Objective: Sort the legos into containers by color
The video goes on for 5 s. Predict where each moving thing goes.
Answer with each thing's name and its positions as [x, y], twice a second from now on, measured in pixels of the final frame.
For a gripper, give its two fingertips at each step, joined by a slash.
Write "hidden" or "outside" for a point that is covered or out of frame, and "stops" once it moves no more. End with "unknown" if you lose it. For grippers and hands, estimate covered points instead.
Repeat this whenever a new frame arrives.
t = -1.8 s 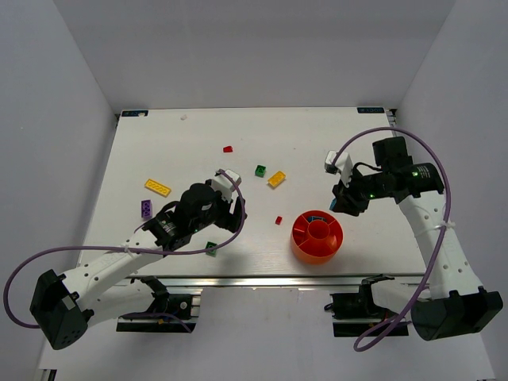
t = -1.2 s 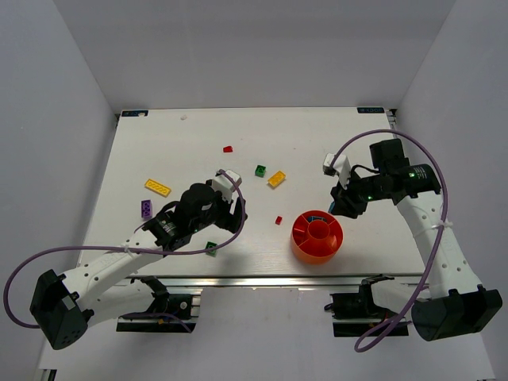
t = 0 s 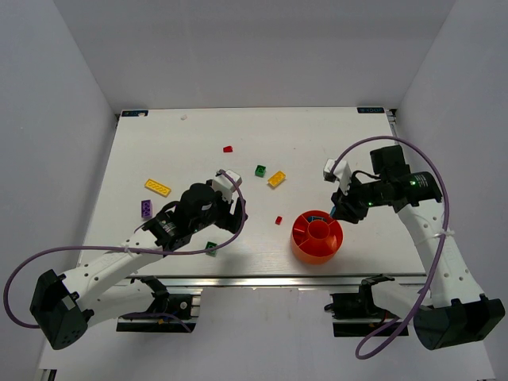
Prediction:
teal lego brick: [333, 212] [333, 216] [333, 224] [334, 231] [335, 238] [336, 241] stops
robot's right gripper: [333, 216]/[336, 207] [333, 220]/[337, 211] [334, 228]/[337, 219] [334, 235]/[338, 226] [335, 244]/[338, 235] stops

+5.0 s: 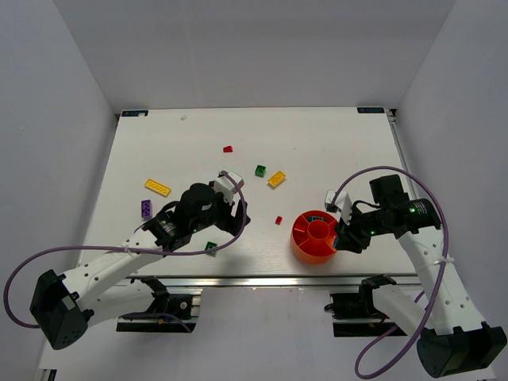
teal lego brick: [337, 242] [336, 240] [332, 229] [330, 223] [328, 216] stops
robot's left gripper: [233, 206]/[250, 219] [233, 206]/[250, 219] [233, 206]/[250, 219] [233, 206]/[250, 219] [233, 206]/[250, 219] [233, 206]/[250, 219] [233, 206]/[250, 219] [233, 206]/[250, 219] [233, 206]/[250, 219] [234, 208]/[251, 221] [243, 217]/[246, 218]
robot's right gripper: [336, 247]/[339, 237] [335, 244]/[338, 235] [330, 231]/[334, 223] [327, 219]/[332, 212] [326, 214]/[331, 207] [325, 213]/[331, 206] [325, 213]/[330, 207] [324, 215]/[329, 209] [323, 217]/[328, 211] [322, 218]/[329, 209] [343, 183]/[343, 183]

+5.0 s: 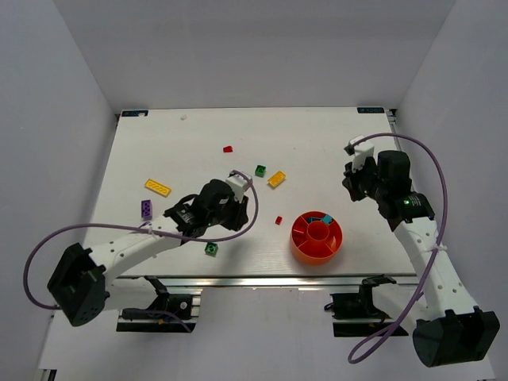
larger red lego brick: hidden hidden hidden [287, 217] [292, 232] [298, 237] stops
robot's left gripper: [241, 216]/[248, 219] [234, 208]/[251, 213] [241, 212]/[244, 213] [273, 212]/[276, 214] [295, 233]/[297, 235] [298, 231]/[304, 238] [275, 194]/[285, 198] [267, 215]/[280, 221] [271, 217]/[282, 222] [277, 218]/[282, 220] [268, 213]/[271, 214]
robot's right gripper: [343, 182]/[343, 182] [343, 186]/[355, 181] [348, 184]/[357, 181] [349, 186]/[352, 184] [347, 189]/[350, 188] [347, 190]/[350, 188] [345, 192]/[350, 188] [341, 196]/[351, 190] stops

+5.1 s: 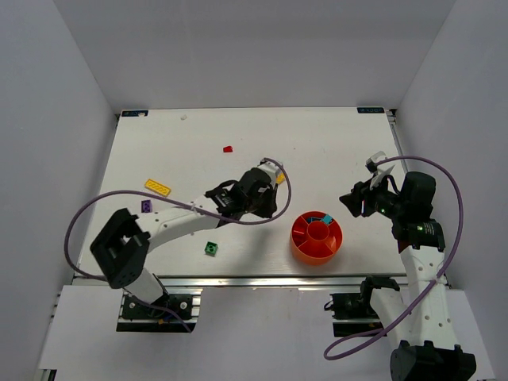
red sloped lego brick: [228, 149] [228, 149] [228, 149] [228, 149] hidden hidden hidden hidden hidden [228, 157] [238, 180]
robot's left gripper: [273, 207]/[276, 208] [298, 225]/[300, 226] [297, 220]/[306, 228] [257, 171]/[262, 172] [220, 160]/[239, 150] [225, 160]/[233, 148] [229, 155]/[234, 143] [226, 155]/[229, 145] [228, 151]/[229, 146] [228, 156]/[230, 151] [231, 179]/[236, 177]

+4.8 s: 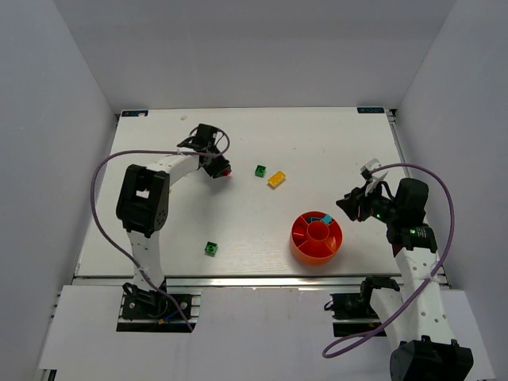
red sloped lego brick: [226, 172] [256, 193] [283, 213] hidden hidden [300, 239] stops
robot's left gripper: [226, 174]/[230, 171] [253, 192]/[256, 191] [283, 217]/[286, 218] [298, 229]/[300, 231] [299, 227]/[305, 230] [273, 185]/[273, 185] [187, 216]/[210, 218] [181, 211]/[205, 212] [178, 210]/[202, 211] stops
robot's right gripper: [337, 201]/[344, 195] [338, 201]/[345, 196] [340, 201]/[347, 196] [340, 201]/[347, 196] [339, 201]/[347, 196] [328, 207]/[336, 197] [292, 185]/[298, 163] [288, 181]/[282, 162] [284, 187]/[275, 169] [279, 189]/[270, 172] [278, 188]/[272, 178]

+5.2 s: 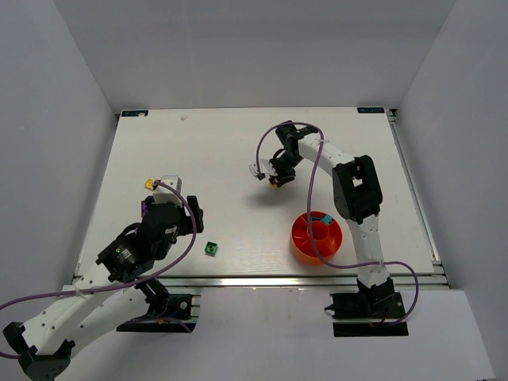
short yellow lego brick: [277, 181] [286, 170] [321, 186] [333, 201] [333, 218] [335, 223] [336, 228] [335, 235] [331, 242] stops
robot's left gripper: [176, 210]/[201, 210] [176, 210]/[202, 210] [187, 211]/[212, 213] [187, 210]/[212, 212] [186, 209]/[211, 211] [185, 209]/[210, 210] [186, 209]/[210, 210] [185, 208]/[210, 210] [185, 208]/[210, 210] [200, 206]/[200, 206] [164, 185]/[184, 171]
robot's right gripper: [277, 185]/[274, 179] [283, 155]/[285, 146] [316, 196]/[322, 189] [326, 202]/[333, 199] [327, 217]/[335, 218] [331, 223]/[338, 225] [331, 227]/[338, 230] [331, 230]/[339, 232] [328, 229]/[341, 234] [347, 195]/[348, 195] [322, 196]/[336, 185]

